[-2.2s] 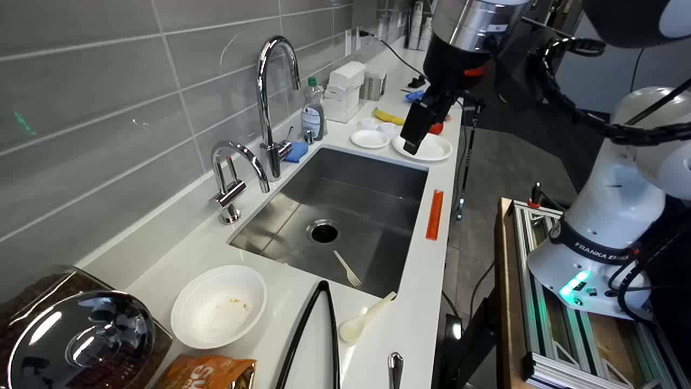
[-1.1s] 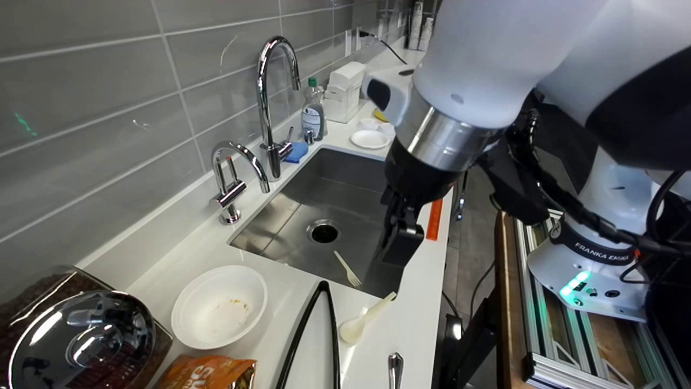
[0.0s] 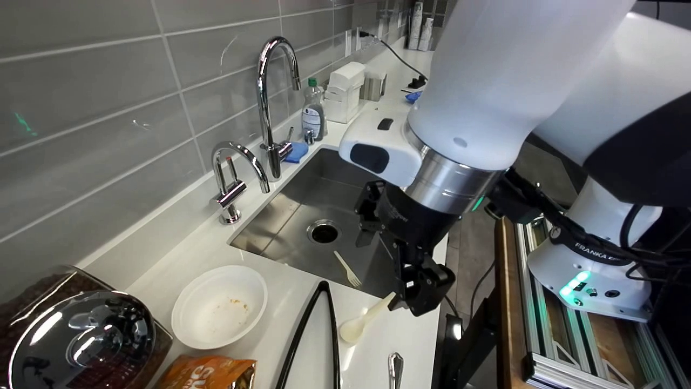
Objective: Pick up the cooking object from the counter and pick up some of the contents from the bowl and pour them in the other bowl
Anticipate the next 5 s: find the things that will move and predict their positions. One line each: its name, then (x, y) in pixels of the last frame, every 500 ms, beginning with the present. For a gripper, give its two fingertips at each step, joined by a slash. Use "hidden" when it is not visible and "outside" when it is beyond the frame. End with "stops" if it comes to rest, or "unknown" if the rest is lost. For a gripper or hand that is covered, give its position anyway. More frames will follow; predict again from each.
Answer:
gripper: (361, 245)/(392, 301) (344, 268)/(391, 312) (330, 307)/(386, 339) (327, 308)/(383, 340) (318, 324)/(371, 352) (309, 329)/(361, 353) (301, 331)/(351, 351) (296, 325)/(344, 342) (296, 327)/(343, 343) (296, 333)/(343, 349) (293, 334)/(340, 350)

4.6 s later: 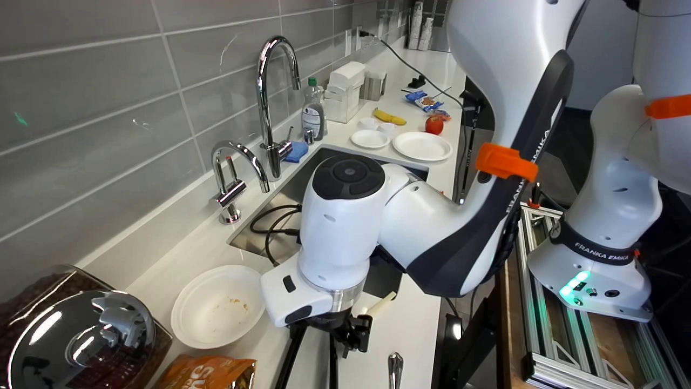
black tongs: (309, 365) (309, 365) (309, 365) (309, 365) (307, 365) (304, 365) (302, 363) (301, 361) (300, 355) (299, 346) (298, 339)
gripper: (296, 334)/(343, 350) (292, 335)/(340, 351) (292, 335)/(339, 351) (293, 329)/(339, 345) (298, 334)/(328, 345) (296, 333)/(327, 345) (294, 329)/(320, 339) (299, 320)/(327, 332) (307, 308)/(333, 320) (311, 300)/(332, 312) (315, 294)/(333, 304)

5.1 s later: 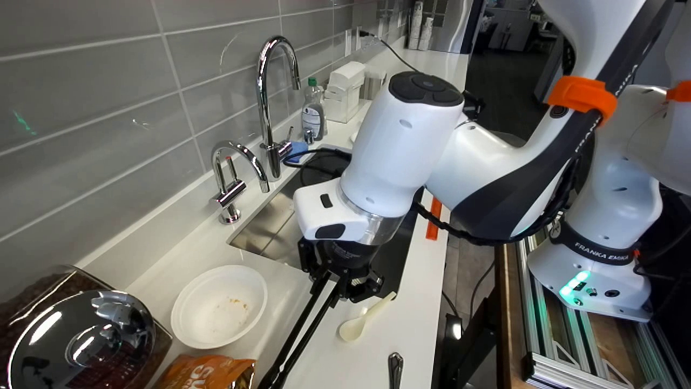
black tongs: (298, 337) (291, 338) (301, 357) (319, 375) (324, 385) (319, 388) hidden hidden hidden hidden hidden
gripper: (315, 291)/(332, 301) (307, 284)/(326, 297) (308, 305)/(330, 317) (315, 328)/(341, 339) (315, 334)/(347, 343) (308, 341)/(335, 347) (300, 357)/(337, 363) (293, 364)/(340, 368) (290, 368)/(339, 371) stops

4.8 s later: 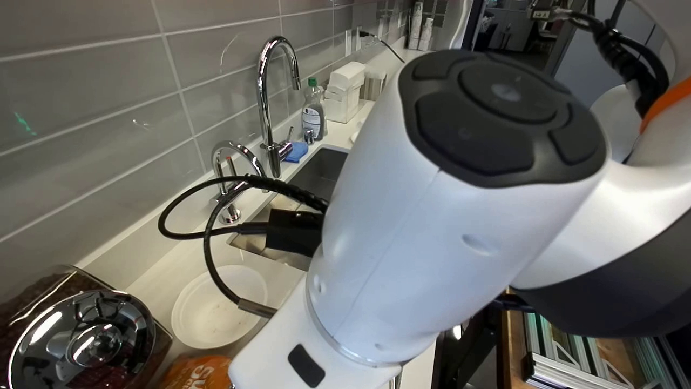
black tongs: hidden hidden hidden hidden hidden (270, 378) (265, 351) (256, 300) (251, 259) (255, 241) (257, 242)
gripper: (290, 373)/(336, 372) (289, 371)/(333, 368) (292, 376)/(321, 374) (289, 375)/(319, 373) (277, 369)/(308, 369) (266, 345)/(297, 349) (270, 291)/(298, 300) (280, 230)/(302, 243) (284, 198)/(303, 211) (288, 187)/(304, 200) (290, 193)/(305, 206)

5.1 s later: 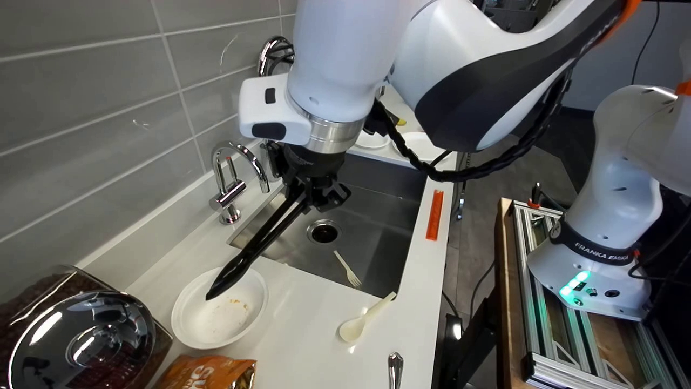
black tongs: (258, 243) (259, 245) (259, 246) (265, 252) (272, 258) (292, 273) (312, 299) (332, 326) (337, 343) (322, 348) (318, 351)
gripper: (290, 195)/(305, 208) (287, 198)/(308, 215) (285, 200)/(303, 214) (285, 201)/(300, 214) (293, 208)/(309, 221) (323, 220)/(339, 232) (350, 247)/(368, 257) (354, 275)/(373, 284) (343, 298)/(362, 306) (328, 305)/(346, 313) (320, 308)/(345, 319)

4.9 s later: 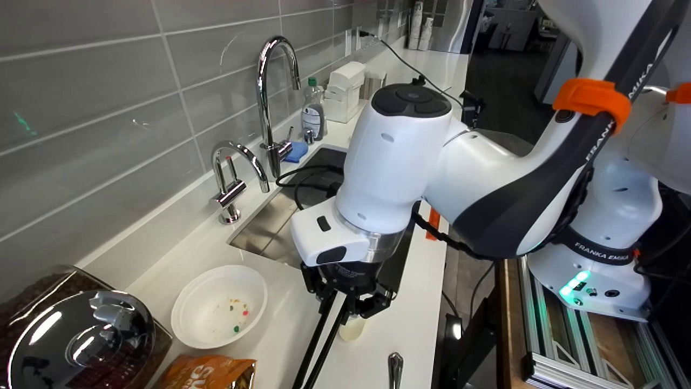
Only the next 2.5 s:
black tongs: (320, 350) (316, 354) (321, 359) (327, 364) stops
cream plastic spoon: (364, 320) (375, 308) (382, 327) (390, 349) (392, 357) (392, 357)
gripper: (323, 309)/(343, 318) (310, 301)/(355, 321) (307, 300)/(355, 322) (298, 296)/(348, 321) (305, 253)/(352, 299) (380, 209)/(419, 274)

